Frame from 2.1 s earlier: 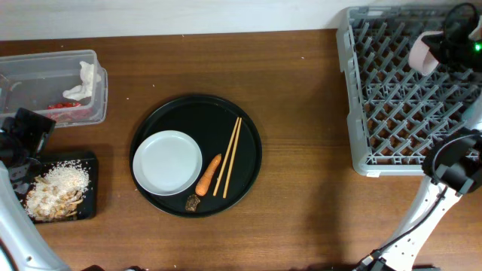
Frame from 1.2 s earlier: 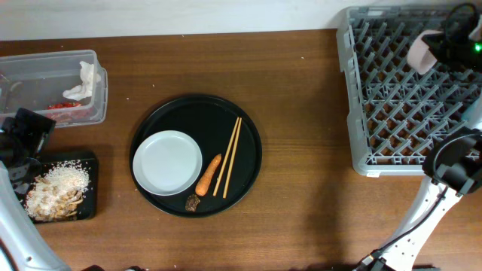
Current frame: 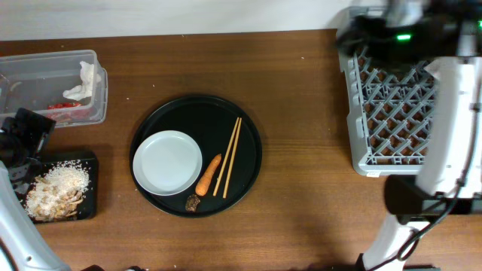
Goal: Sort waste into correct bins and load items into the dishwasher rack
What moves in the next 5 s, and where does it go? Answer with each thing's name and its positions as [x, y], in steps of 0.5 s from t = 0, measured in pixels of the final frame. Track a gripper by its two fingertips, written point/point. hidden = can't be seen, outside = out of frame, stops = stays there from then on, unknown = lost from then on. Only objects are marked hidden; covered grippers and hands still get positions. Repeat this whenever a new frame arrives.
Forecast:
wooden chopstick: [233, 158] [233, 158] [233, 158] [233, 158] [233, 158] [233, 158] [265, 132] [344, 68] [380, 61] [361, 81] [361, 81]
robot's right gripper: [331, 48]/[365, 62] [296, 68]/[337, 70] [256, 93]/[294, 101] [235, 142]/[259, 148] [234, 150]/[248, 154] [230, 157]/[243, 159] [240, 160]/[241, 160] [325, 60]/[326, 60] [368, 56]/[381, 57] [269, 92]/[287, 96] [229, 146]/[242, 150]

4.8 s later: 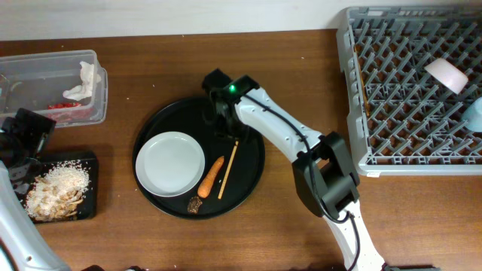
wooden chopstick: [231, 160] [234, 163] [347, 80] [379, 61] [362, 81] stops
carrot: [210, 177] [210, 177] [210, 177] [210, 177] [210, 177] [210, 177] [210, 177] [210, 177] [210, 177] [210, 177] [225, 181]
robot's left gripper: [33, 172]/[51, 128] [33, 172]/[51, 128] [33, 172]/[51, 128] [33, 171]/[51, 128] [33, 171]/[51, 128] [33, 171]/[51, 128] [59, 171]/[74, 128] [167, 125]/[206, 119] [210, 164]/[231, 168] [207, 176]/[226, 180] [222, 183]/[235, 188]
robot's right gripper: [231, 136]/[245, 139] [238, 152]/[239, 152] [362, 38]/[362, 38] [364, 50]/[369, 50] [256, 89]/[287, 91] [392, 83]/[425, 102] [420, 89]/[451, 112] stops

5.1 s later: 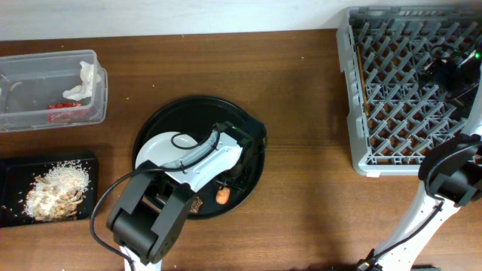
carrot: [228, 182] [200, 105] [63, 129] [57, 162] [54, 175] stops
robot's left gripper: [223, 184]/[233, 187] [205, 113]/[213, 114] [68, 128]/[73, 121] [49, 185]/[56, 170] [106, 124]/[123, 109] [172, 159]/[193, 154] [161, 175]/[184, 170] [170, 189]/[195, 182] [185, 201]/[209, 196] [188, 206]/[211, 203] [190, 208]/[207, 205]

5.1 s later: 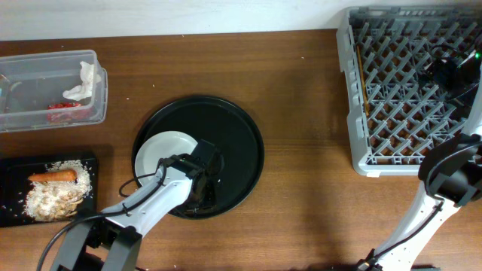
brown food scrap: [194, 205] [195, 196] hidden [57, 197] stops
white plate: [169, 163] [169, 163] [169, 163] [169, 163] [169, 163] [169, 163] [169, 163] [169, 163] [169, 163] [212, 102] [332, 45]
robot's left gripper: [192, 207]/[205, 205] [197, 199]/[204, 198] [95, 160]/[99, 155] [47, 197]/[54, 179] [26, 177]/[42, 136] [26, 183]/[41, 141] stops
robot's right gripper: [420, 89]/[451, 112] [420, 89]/[451, 112] [420, 89]/[451, 112] [420, 89]/[451, 112] [420, 89]/[451, 112] [399, 83]/[421, 112] [273, 80]/[311, 85] [192, 144]/[216, 141] [189, 169]/[205, 166] [218, 149]/[218, 149] [394, 32]/[394, 32]

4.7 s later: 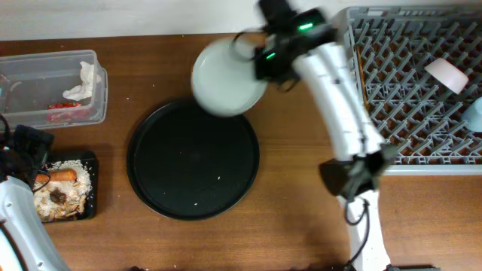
white plate: [230, 77] [401, 24] [379, 40] [375, 49] [384, 49] [377, 50] stops
robot's right gripper: [263, 79]/[264, 79] [439, 29]/[440, 29] [423, 35]/[424, 35] [409, 42]/[409, 42] [421, 40]/[421, 40] [356, 47]/[392, 50] [350, 98]/[394, 101] [338, 131]/[380, 135] [335, 131]/[377, 126] [316, 171]/[352, 155] [334, 165]/[373, 161]

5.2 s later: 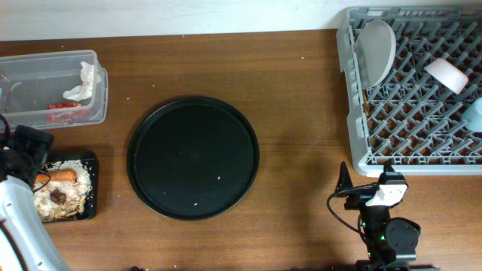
white plate: [375, 53] [375, 53] [375, 53] [375, 53] [375, 53] [375, 53] [375, 53] [375, 53] [313, 91] [250, 130] [209, 162]
round black tray: [193, 158] [193, 158] [193, 158] [193, 158] [193, 158] [193, 158] [193, 158] [193, 158] [193, 158] [193, 158] [203, 158]
robot's left gripper: [25, 183]/[40, 142] [25, 184]/[40, 142] [88, 200]/[118, 167] [110, 173]/[147, 163] [107, 178]/[147, 169] stops

